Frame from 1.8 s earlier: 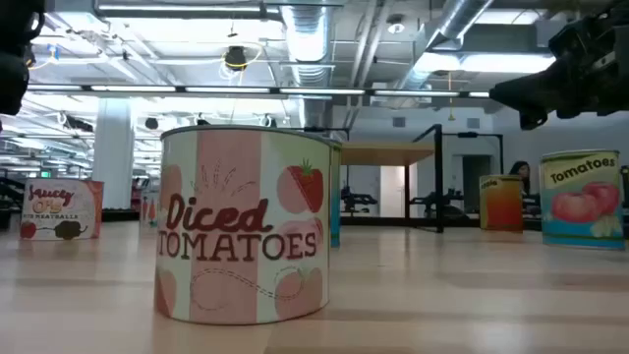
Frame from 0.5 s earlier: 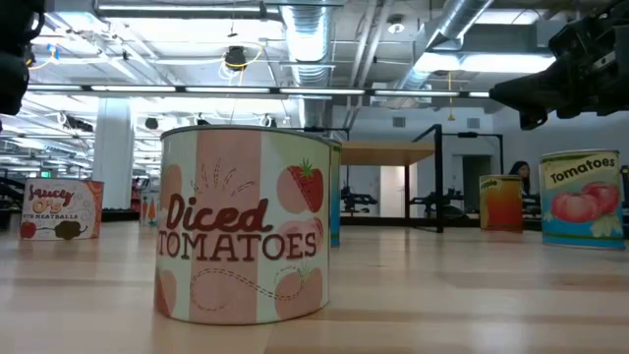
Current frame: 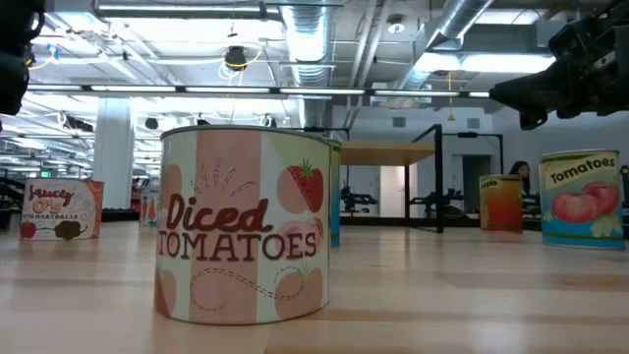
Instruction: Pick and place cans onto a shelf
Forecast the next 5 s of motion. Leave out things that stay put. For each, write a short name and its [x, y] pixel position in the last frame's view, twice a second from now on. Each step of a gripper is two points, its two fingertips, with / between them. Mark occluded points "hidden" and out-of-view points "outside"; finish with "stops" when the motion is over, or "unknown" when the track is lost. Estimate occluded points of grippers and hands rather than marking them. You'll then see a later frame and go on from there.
robot's left gripper: outside outside outside [86, 38]/[86, 38] [152, 84]/[152, 84] [170, 90]/[170, 90] [165, 72]/[165, 72] [130, 50]/[130, 50] [134, 31]/[134, 31] [151, 30]/[151, 30] [167, 41]/[166, 39]
robot's right gripper: [495, 95]/[490, 101] [495, 95]/[489, 101] [495, 96]/[490, 101] [495, 95]/[490, 101] [494, 92]/[489, 96] [494, 82]/[489, 89] [494, 80]/[489, 89] [494, 77]/[489, 87] [492, 57]/[487, 68] [490, 61]/[485, 72] [488, 57]/[478, 73]

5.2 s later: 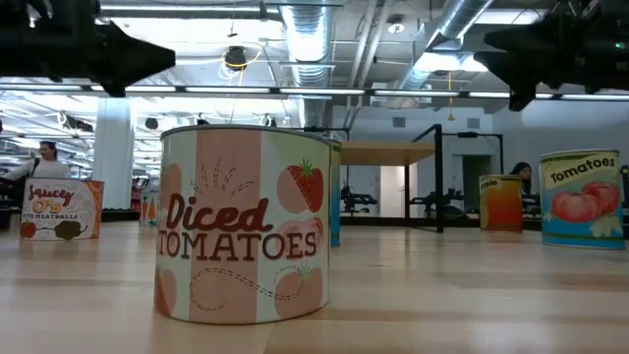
small can with carrot pictures: [156, 207] [156, 207] [156, 207] [156, 207] [156, 207] [156, 207] [156, 204] [155, 200] [154, 172] [183, 84] [236, 86]
robot's left gripper: [177, 63]/[177, 58] [189, 64]/[201, 60] [168, 75]/[186, 72] [155, 123]/[178, 122] [149, 174]/[171, 175] [158, 186]/[180, 185] [153, 199]/[178, 200] [155, 206]/[176, 207] [154, 168]/[176, 167] [181, 86]/[199, 77] [233, 88]/[251, 79]
robot's right gripper: [482, 39]/[472, 58] [410, 30]/[413, 48] [409, 47]/[415, 67] [411, 69]/[420, 87] [414, 77]/[422, 95] [416, 84]/[425, 101] [416, 85]/[426, 102] [419, 90]/[428, 107] stops

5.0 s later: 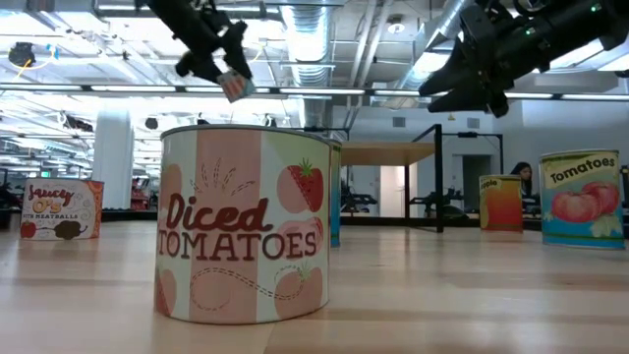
small can with carrot pictures: [236, 86] [259, 107] [274, 121] [269, 124] [259, 124] hidden hidden hidden hidden hidden hidden
robot's left gripper: [233, 88]/[251, 79] [256, 110]/[273, 103] [268, 119]/[285, 112] [263, 133]/[279, 130] [252, 127]/[268, 122] [253, 140]/[268, 136] [251, 139]/[269, 135] [250, 116]/[269, 114] [255, 60]/[274, 53] [245, 74]/[256, 53] [233, 73]/[233, 44]
robot's right gripper: [419, 92]/[429, 110] [421, 95]/[431, 112] [421, 96]/[431, 113] [419, 96]/[430, 112] [420, 98]/[431, 114] [420, 98]/[431, 114] [420, 99]/[431, 115] [422, 102]/[433, 118] [420, 90]/[429, 107] [425, 58]/[425, 84] [408, 20]/[401, 50]

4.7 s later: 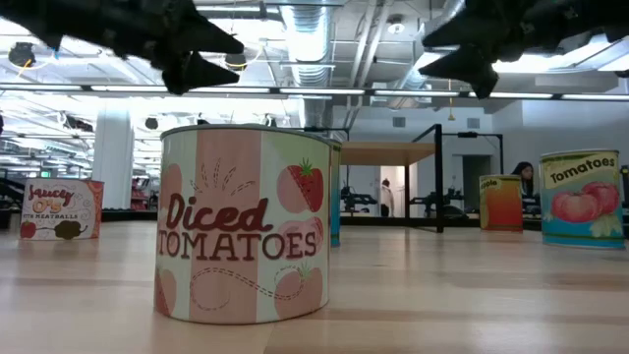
robot's left gripper: [240, 78]/[243, 50] [235, 68]/[235, 42] [255, 97]/[248, 79] [299, 117]/[304, 105] [310, 148]/[317, 132] [314, 152]/[314, 136] [313, 155]/[311, 140] [316, 150]/[310, 132] [316, 149]/[310, 137] [317, 152]/[311, 136] [338, 179]/[337, 171]
robot's right gripper: [423, 42]/[420, 71] [406, 3]/[394, 34] outside [373, 23]/[377, 47] [373, 23]/[377, 47] [373, 24]/[377, 48] [373, 24]/[377, 48] [374, 29]/[378, 52] [375, 34]/[378, 56] stops

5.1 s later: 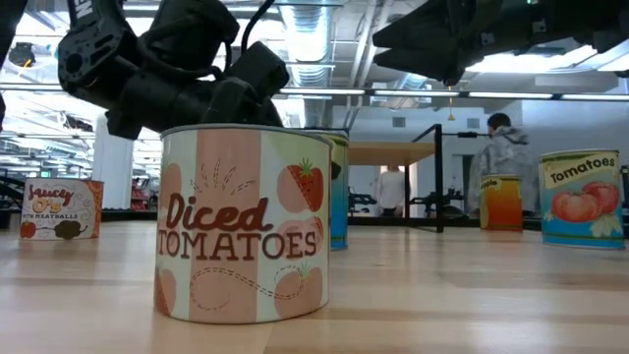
blue cherries can: [306, 190] [294, 160] [286, 104] [288, 83] [299, 112] [304, 125] stops
robot's left gripper: [337, 178]/[338, 172] [319, 155]/[329, 150] [289, 73]/[307, 59] [281, 74]/[301, 66] [304, 116]/[323, 114] [307, 127]/[323, 122] [304, 128]/[323, 121] [288, 81]/[306, 72] [249, 74]/[258, 49] [246, 111]/[260, 97] [259, 127]/[275, 116]
robot's right gripper: [376, 40]/[379, 61] [376, 39]/[379, 62] [381, 22]/[384, 49] [383, 31]/[386, 57] [381, 46]/[385, 69] [383, 56]/[388, 79] [383, 56]/[388, 79] [394, 66]/[404, 85] [443, 83]/[457, 98] [488, 145]/[512, 148] [493, 167]/[518, 165]

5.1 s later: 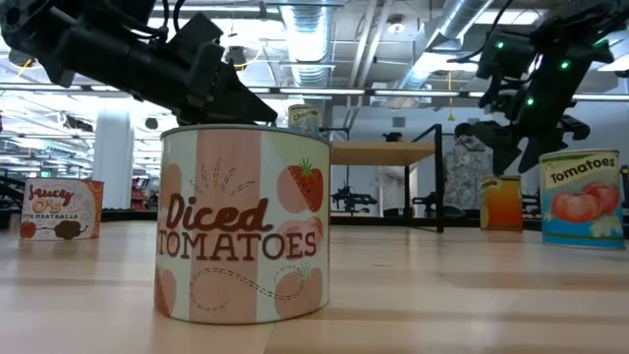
orange pineapple can: [501, 203] [490, 204] [491, 203] [496, 196] [497, 161] [456, 131] [404, 148] [360, 189] [363, 191] [380, 191] [448, 193]
robot's left gripper: [259, 128]/[276, 118] [261, 129]/[276, 118] [260, 131]/[274, 122] [258, 134]/[273, 126] [263, 139]/[272, 120] [287, 128]/[288, 101] [316, 113]/[312, 89] [336, 138]/[334, 125] [339, 135]/[338, 117] [350, 127]/[347, 100] [371, 139]/[390, 124]
robot's right gripper: [493, 172]/[519, 169] [486, 185]/[522, 183] [467, 192]/[504, 191] [471, 201]/[498, 198] [483, 166]/[499, 170] [450, 83]/[443, 112] [389, 139]/[381, 156] [359, 170]/[354, 178] [386, 118]/[372, 140] [412, 94]/[405, 111] [433, 89]/[424, 118]

